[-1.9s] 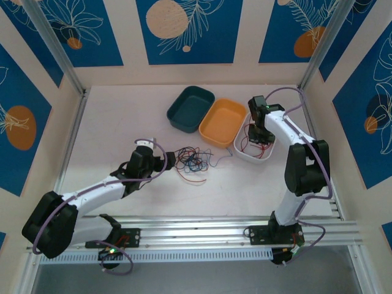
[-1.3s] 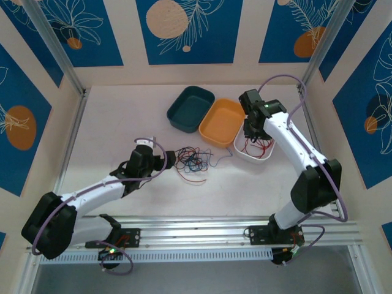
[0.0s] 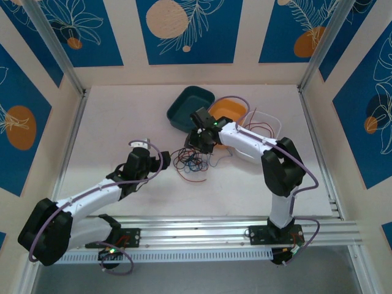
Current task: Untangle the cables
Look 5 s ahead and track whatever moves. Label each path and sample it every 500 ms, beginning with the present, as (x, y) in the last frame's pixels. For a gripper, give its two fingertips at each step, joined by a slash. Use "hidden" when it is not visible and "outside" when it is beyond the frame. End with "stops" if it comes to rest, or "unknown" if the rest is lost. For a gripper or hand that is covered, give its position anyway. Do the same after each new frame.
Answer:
red cable: (190, 164) (190, 164) (189, 164) (189, 164) (182, 162) (175, 159) (172, 152) (173, 146) stops
black cable: (189, 159) (189, 159) (188, 159) (187, 159) (175, 164) (170, 166) (172, 167) (175, 166) (173, 165) (170, 167) (170, 167)
blue cable: (194, 163) (194, 163) (193, 162) (193, 162) (181, 162) (177, 160) (177, 154) (176, 148) (173, 148) stops
blue cable: (213, 160) (213, 160) (214, 159) (214, 159) (208, 158) (201, 158) stops
robot's left gripper: (145, 157)/(165, 154) (145, 157)/(165, 154) (145, 157)/(165, 154) (145, 158)/(165, 154) (144, 157)/(163, 153) (142, 157)/(160, 150) (144, 155)/(160, 150) (153, 143)/(167, 143) (148, 133)/(151, 125) (163, 131)/(165, 122) (170, 136)/(173, 131)
robot's right gripper: (189, 146)/(198, 149) (190, 148)/(195, 150) (185, 151)/(186, 151) (182, 152)/(185, 153) (173, 150)/(173, 150) (165, 143)/(165, 143) (162, 134)/(162, 134) (165, 123)/(165, 123) (164, 128)/(164, 128) (162, 130)/(162, 130) (160, 131)/(160, 131)

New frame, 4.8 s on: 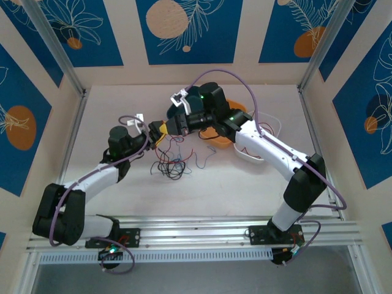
red cable: (170, 147) (171, 146) (181, 136) (183, 134) (181, 129) (176, 130) (189, 127) (195, 128) (193, 135) (193, 138) (192, 139)
black cable: (170, 167) (170, 167) (173, 166) (176, 164) (176, 163) (176, 162) (186, 156) (192, 153) (192, 154) (190, 156) (188, 157)
blue cable: (171, 149) (171, 149) (182, 138) (185, 137) (184, 136) (180, 136) (192, 126) (196, 126) (191, 135) (190, 139) (189, 139)
blue cable: (201, 160) (201, 160) (201, 160) (201, 160) (201, 160) (201, 160) (207, 160) (211, 159) stops
robot's left gripper: (165, 134)/(169, 125) (170, 134)/(171, 134) (167, 139)/(168, 138) (166, 149)/(175, 152) (176, 154)/(191, 161) (178, 152)/(186, 154) (163, 159)/(163, 159) (153, 153)/(164, 149) (160, 130)/(174, 138) (173, 125)/(180, 137) (177, 126)/(180, 135)
robot's right gripper: (161, 130)/(161, 130) (162, 131)/(162, 131) (175, 117)/(175, 117) (180, 113)/(180, 113) (176, 115)/(176, 115) (171, 118)/(171, 118) (187, 103)/(187, 103) (188, 105)/(188, 105) (185, 121)/(185, 121) (186, 129)/(186, 129) (186, 129)/(186, 129)

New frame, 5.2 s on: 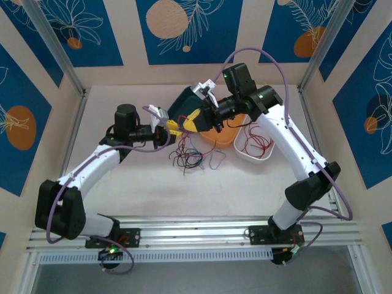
red cable: (191, 138) (200, 133) (207, 127) (210, 119) (218, 114) (230, 115) (231, 113) (208, 112) (196, 109) stops
black cable: (187, 157) (187, 159) (188, 160) (192, 161) (196, 164) (199, 165) stops
blue cable: (189, 137) (180, 133) (175, 130) (174, 126) (176, 128) (153, 138) (138, 156) (159, 163) (173, 164) (179, 161) (182, 160)
robot's left gripper: (178, 127)/(181, 134) (174, 132)/(174, 132) (160, 143)/(160, 143) (146, 153)/(146, 153) (129, 156)/(129, 156) (113, 157)/(113, 157) (128, 142)/(128, 142) (163, 149)/(168, 149) (178, 149)/(193, 155) (197, 148)/(213, 158) (206, 142)/(208, 143)
robot's right gripper: (185, 127)/(185, 127) (191, 126)/(191, 126) (207, 107)/(207, 107) (207, 100)/(207, 100) (219, 91)/(219, 91) (246, 89)/(247, 89) (225, 89)/(225, 89) (201, 86)/(201, 86) (192, 85)/(192, 85) stops

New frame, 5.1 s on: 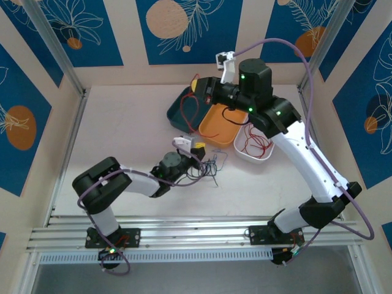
red cable: (195, 110) (239, 96) (250, 121) (257, 132) (254, 133) (254, 137) (253, 137) (252, 138) (252, 138) (252, 136) (252, 134)
robot's left gripper: (203, 144)/(203, 144) (184, 153)/(185, 153) (181, 149)/(181, 149) (181, 152)/(181, 152) stops
robot's right gripper: (195, 83)/(195, 83) (240, 61)/(240, 61) (252, 94)/(252, 94) (261, 108)/(261, 108) (260, 110)/(260, 110) (255, 124)/(255, 124) (251, 120)/(259, 123) (242, 131)/(252, 133) (237, 146)/(245, 148) (245, 142)/(245, 142) (258, 146)/(258, 146)

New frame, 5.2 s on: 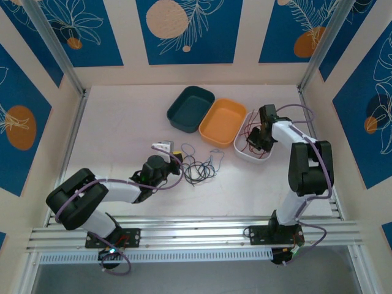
black cable: (198, 170) (198, 170) (198, 170) (198, 170) (197, 170) (188, 171) (181, 171) (179, 171) (178, 171) (176, 171) (169, 169)
blue cable: (183, 157) (183, 157) (183, 157) (183, 157) (183, 157) (178, 160) (175, 163) (173, 163) (171, 162) (170, 162) (166, 162)
blue cable: (213, 160) (213, 160) (213, 160) (213, 160) (213, 160) (209, 164) (206, 167) (204, 167) (203, 167) (201, 166) (194, 159)
robot's left gripper: (180, 152)/(180, 152) (180, 153)/(180, 153) (180, 153)/(180, 153) (180, 153)/(180, 153) (177, 151)/(177, 151) (164, 150)/(164, 150) (160, 151)/(161, 151) (155, 151)/(156, 151) (154, 151)/(154, 151) (153, 152)/(153, 152) (139, 153)/(139, 153)
robot's right gripper: (254, 146)/(254, 146) (251, 146)/(251, 147) (255, 151)/(260, 153) (255, 145)/(264, 149) (234, 137)/(245, 139) (207, 155)/(217, 155) (197, 166)/(205, 166) (200, 162)/(208, 163) (197, 165)/(207, 167) (201, 165)/(202, 165) (202, 152)/(202, 152)

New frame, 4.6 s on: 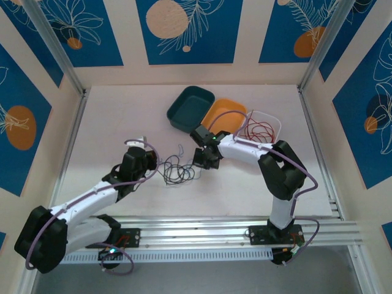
black cable: (176, 171) (168, 168) (178, 163) (173, 176) stops
blue cable: (170, 162) (165, 162) stops
blue cable: (201, 166) (192, 157) (200, 127) (216, 105) (216, 105) (220, 111) (223, 122) (222, 127) (225, 124) stops
robot's left gripper: (152, 152)/(152, 152) (137, 154)/(137, 153) (128, 159)/(129, 158) (124, 164)/(124, 164) (127, 160)/(128, 159) (130, 157)/(131, 157) (132, 156)/(133, 156) (135, 147)/(136, 147) (139, 136)/(140, 136) (140, 142)/(141, 142) (141, 144)/(141, 144)
robot's right gripper: (202, 166)/(202, 166) (200, 146)/(200, 146) (208, 111)/(209, 111) (229, 82)/(229, 82) (225, 83)/(225, 83) (229, 94)/(229, 94) (228, 106)/(229, 106) (221, 115)/(228, 116) (188, 124)/(194, 123) (179, 148)/(185, 146) (181, 155)/(188, 153)

